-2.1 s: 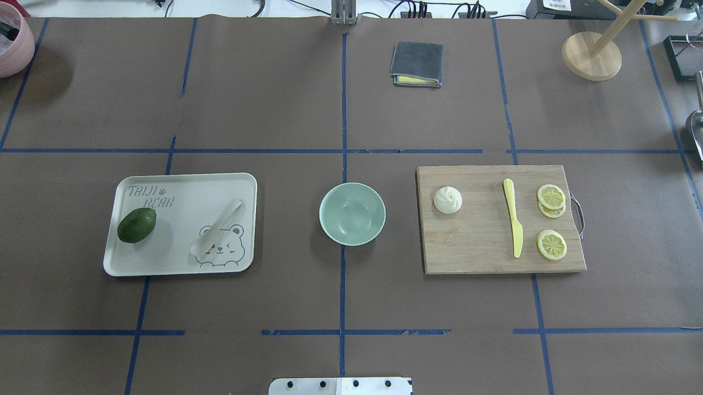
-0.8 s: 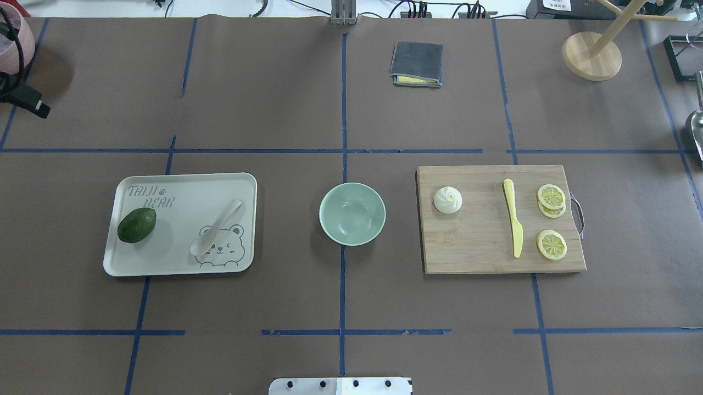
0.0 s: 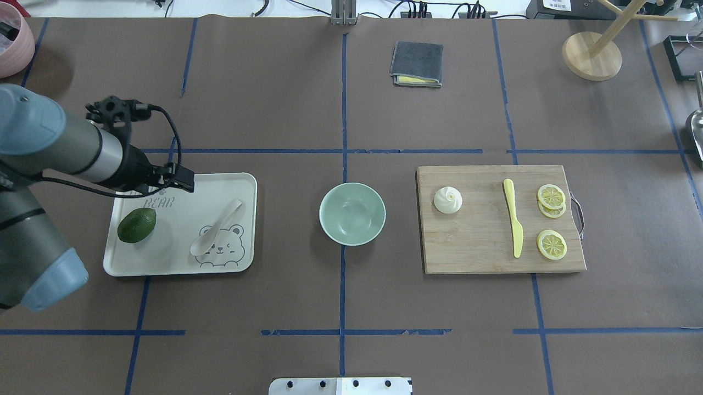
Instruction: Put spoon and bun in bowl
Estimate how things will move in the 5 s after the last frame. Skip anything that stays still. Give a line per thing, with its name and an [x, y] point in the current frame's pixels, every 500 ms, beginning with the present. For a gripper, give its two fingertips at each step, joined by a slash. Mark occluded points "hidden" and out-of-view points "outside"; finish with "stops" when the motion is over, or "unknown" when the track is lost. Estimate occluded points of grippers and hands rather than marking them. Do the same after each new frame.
white ceramic spoon: [215, 229] [215, 229] [215, 229] [215, 229] [218, 230] [222, 229] [222, 223] [224, 223] [226, 224] [270, 200] [330, 187]
white tray with bear drawing: [182, 224] [182, 224] [182, 224] [182, 224] [184, 224] [190, 225] [199, 225] stops
green avocado: [136, 225] [136, 225] [136, 225] [136, 225] [138, 225] [145, 226] [154, 227] stops
robot's left gripper: [145, 184]/[187, 184] [179, 213]/[219, 213] [194, 215]/[232, 215] [199, 219]/[235, 219] [201, 220]/[236, 220] [208, 220]/[235, 220] [221, 218]/[227, 218] [222, 217]/[225, 217] [242, 204]/[245, 203] [290, 184]/[293, 183] [328, 170]/[330, 168]
robot's right gripper: outside [689, 117]/outside [664, 114]/[702, 125] [655, 111]/[694, 122] [654, 108]/[692, 120] [653, 108]/[692, 120] [653, 107]/[691, 119] [648, 105]/[687, 117] [597, 105]/[637, 118] [536, 122]/[577, 132] [478, 155]/[519, 162]

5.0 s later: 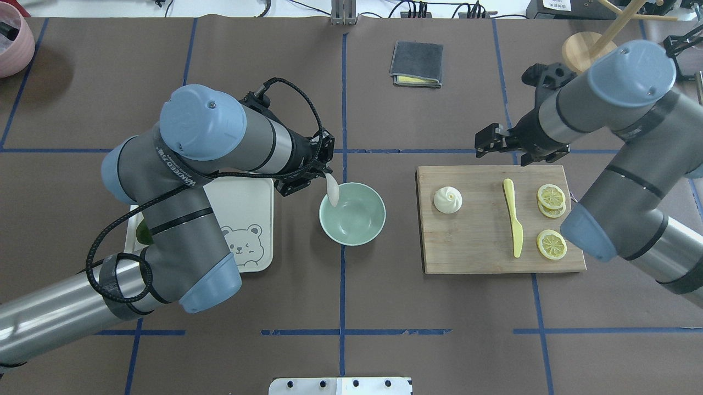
white ceramic spoon: [331, 187] [343, 190] [355, 194] [353, 212] stops
white steamed bun: [447, 200] [447, 200] [447, 200] [447, 200] [447, 199] [443, 193] [440, 187] [414, 196] [385, 207] [356, 218] [349, 225]
robot's left gripper: [328, 170]/[330, 168] [346, 172]/[348, 170] [348, 183]/[350, 180] [329, 202]/[353, 179] [319, 202]/[349, 172] [315, 199]/[345, 168] [304, 193]/[338, 162] [260, 170]/[298, 145] [203, 150]/[244, 131] [172, 148]/[214, 133] [151, 147]/[194, 137]
robot's right gripper: [478, 155]/[518, 163] [450, 179]/[491, 185] [435, 192]/[476, 198] [435, 195]/[475, 201] [431, 189]/[467, 194] [439, 190]/[462, 193] [443, 181]/[448, 182] [413, 169]/[418, 170] [376, 191]/[379, 192] [354, 201]/[358, 201] [340, 187]/[369, 193]

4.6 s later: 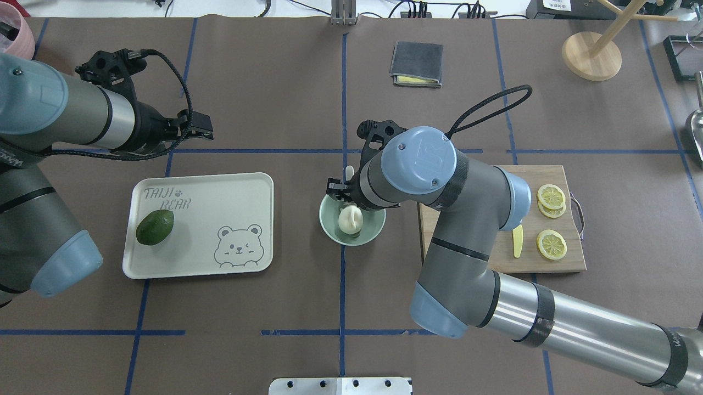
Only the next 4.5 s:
robot's left gripper: [167, 148]/[210, 135] [144, 144]/[188, 135] [72, 125]/[118, 125] outside/[1, 122] outside outside outside outside outside outside
robot's right gripper: [351, 200]/[356, 201] [339, 181]/[375, 189] [380, 151]/[423, 160] [473, 128]/[518, 128] [592, 119]/[636, 113] outside outside outside stops

